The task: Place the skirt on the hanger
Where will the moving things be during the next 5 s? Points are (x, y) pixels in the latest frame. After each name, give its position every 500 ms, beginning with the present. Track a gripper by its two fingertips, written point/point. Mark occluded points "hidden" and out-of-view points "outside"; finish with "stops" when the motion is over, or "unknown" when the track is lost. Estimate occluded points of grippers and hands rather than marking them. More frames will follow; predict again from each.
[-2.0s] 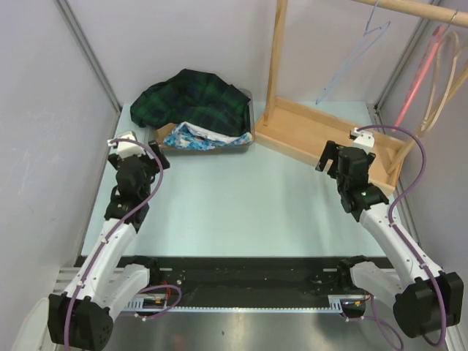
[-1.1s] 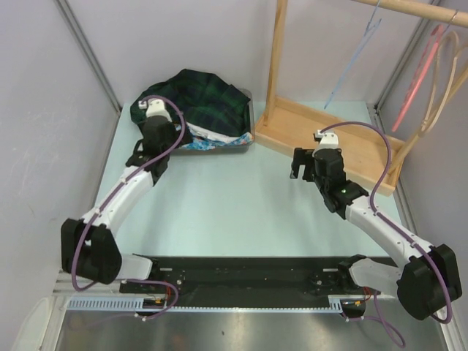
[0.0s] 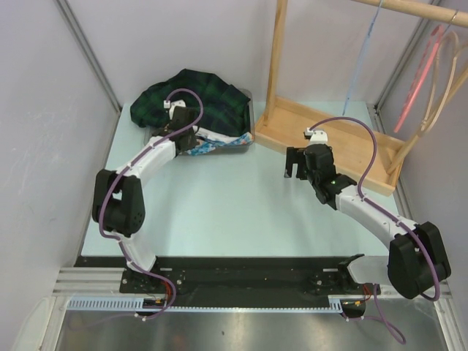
blue floral skirt: (206, 140) (205, 134) (204, 147) (201, 163) (198, 169) (199, 171) (207, 171) (236, 169) (266, 189) stops
robot's left gripper: (189, 144)/(189, 144) (191, 113)/(191, 113) (163, 137)/(163, 137) (178, 197)/(178, 197) (175, 205)/(175, 205) (170, 207)/(170, 207) (176, 209)/(176, 209) (202, 213)/(203, 213) (195, 194)/(216, 195) (188, 202)/(208, 197) (197, 200)/(209, 196)
robot's right gripper: (287, 165)/(312, 164) (289, 160)/(314, 160) (257, 157)/(279, 148) (252, 173)/(273, 166) (241, 178)/(260, 171) (245, 162)/(249, 161) (257, 159)/(257, 159) (301, 144)/(301, 144) (309, 135)/(332, 139) (274, 183)/(297, 182) (254, 233)/(273, 222)

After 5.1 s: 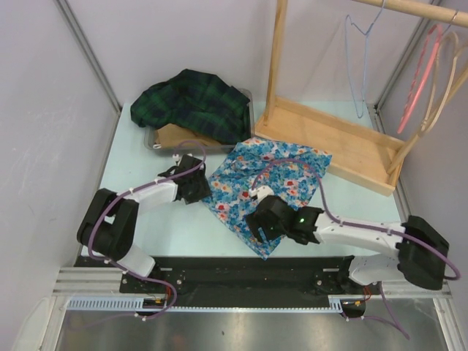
blue floral skirt: (266, 189) (266, 189) (263, 188) (255, 172) (236, 161) (213, 177) (232, 175) (231, 175) (238, 197) (243, 206) (244, 195)
robot's left gripper: (198, 199)/(210, 195) (200, 195)/(213, 190) (203, 195)/(203, 195) (190, 159)/(190, 159) (171, 131)/(171, 131) (166, 146)/(166, 146) (179, 128)/(179, 128) (174, 135)/(174, 135) (199, 157)/(199, 157) (212, 154)/(212, 154) (180, 160)/(200, 150)
robot's right gripper: (253, 237)/(272, 225) (252, 247)/(266, 235) (250, 242)/(250, 242) (263, 183)/(263, 183) (275, 130)/(275, 130) (277, 142)/(277, 142) (287, 128)/(287, 128) (293, 133)/(293, 133) (284, 141)/(284, 141) (279, 134)/(279, 134) (273, 124)/(296, 123)

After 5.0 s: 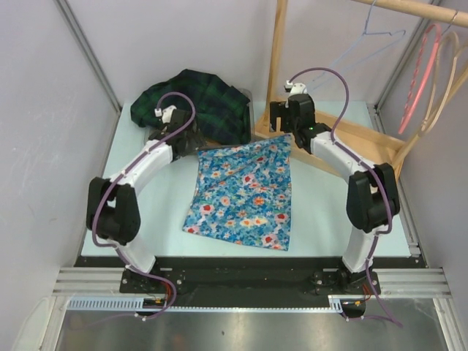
blue floral skirt: (244, 195) (244, 195) (244, 195) (244, 196) (246, 197) (254, 201) stops
robot's left gripper: (180, 155)/(200, 144) (178, 220)/(200, 212) (176, 233)/(195, 225) (175, 231)/(195, 223) (175, 223)/(195, 214) (178, 213)/(198, 205) (178, 205)/(201, 197) (180, 197)/(204, 192) (180, 192)/(204, 188) (183, 188)/(207, 186) (188, 183)/(211, 183)
robot's right gripper: (273, 122)/(296, 120) (271, 205)/(292, 203) (277, 241)/(294, 241) (277, 242)/(281, 243) (289, 248)/(289, 248) (306, 253)/(306, 253) (294, 205)/(322, 210) (386, 98)/(411, 113) (428, 86)/(450, 104) (455, 76)/outside (450, 70)/(464, 82)

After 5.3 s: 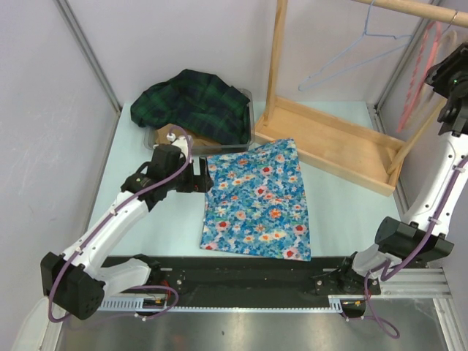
beige hanger: (436, 79) (440, 78) (442, 78) (440, 76) (419, 112) (361, 158) (299, 196) (239, 184) (225, 192) (211, 215) (206, 221)
robot's left gripper: (189, 182)/(212, 183) (190, 183)/(214, 184) (192, 183)/(215, 184) (191, 183)/(214, 184) (191, 183)/(214, 184) (185, 185)/(209, 186) (185, 178)/(209, 178) (187, 175)/(210, 173) (190, 182)/(208, 180) (192, 191)/(206, 188) (192, 221)/(201, 218)
robot's right gripper: (434, 69)/(447, 76) (444, 81)/(456, 87) (446, 81)/(446, 81) (454, 77)/(454, 77) (430, 100)/(431, 100) (371, 172)/(371, 173) (315, 198)/(315, 198) (249, 190)/(250, 190) (230, 190)/(230, 190) (218, 216)/(218, 216) (209, 227)/(209, 227)

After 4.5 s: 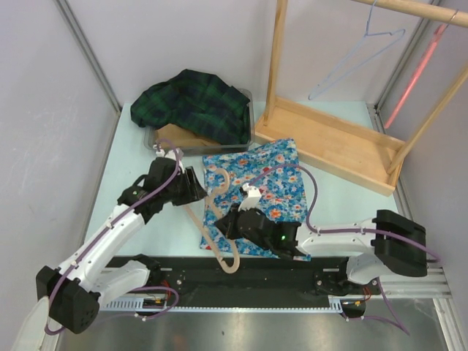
beige hanger: (210, 218) (206, 221) (204, 224) (205, 223) (205, 223) (207, 222) (215, 214) (222, 206) (224, 203) stops
pink hanger: (418, 73) (421, 74) (426, 75) stops
robot's left gripper: (193, 197)/(206, 194) (192, 226)/(201, 223) (195, 243)/(204, 239) (198, 239)/(208, 236) (200, 235)/(207, 232) (206, 241)/(206, 241) (208, 230)/(208, 230) (206, 242)/(206, 242) (206, 248)/(209, 247) (191, 227)/(209, 219) (198, 201)/(209, 194)
robot's right gripper: (217, 222)/(217, 222) (208, 228)/(208, 228) (210, 233)/(210, 233) (212, 231)/(213, 231) (212, 231)/(212, 231) (215, 229)/(215, 229) (218, 224)/(218, 224) (227, 216)/(227, 216) (229, 212)/(229, 212) stops

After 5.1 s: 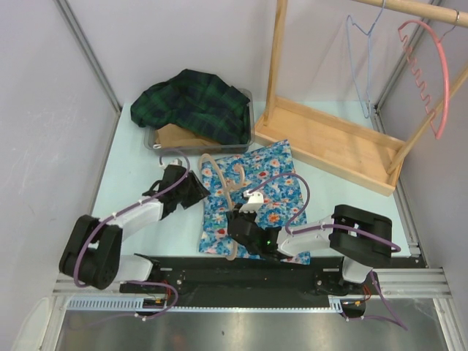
blue floral skirt: (254, 205) (254, 205) (252, 207) (248, 209) (244, 209) (244, 210) (241, 209) (242, 211) stops
beige hanger: (225, 203) (226, 203) (229, 202) (234, 202) (238, 203) (232, 203) (223, 201) (233, 204) (239, 204) (234, 202) (228, 210)
robot's left gripper: (198, 200)/(209, 193) (207, 192)/(209, 191) (205, 190)/(205, 190) (197, 197)/(197, 197) (191, 195)/(191, 195) (195, 202)/(195, 202) (197, 191)/(197, 191) (193, 194)/(193, 194) (186, 195)/(186, 195) (187, 198)/(187, 198) (190, 200)/(190, 200)
robot's right gripper: (229, 212)/(229, 212) (230, 212)/(231, 212) (233, 212)/(233, 212) (240, 212)/(240, 212) (249, 214)/(249, 214) (239, 213)/(239, 213) (233, 210)/(233, 210) (246, 215)/(246, 215) (255, 216)/(256, 216) (247, 210)/(248, 210) (223, 215)/(234, 211)

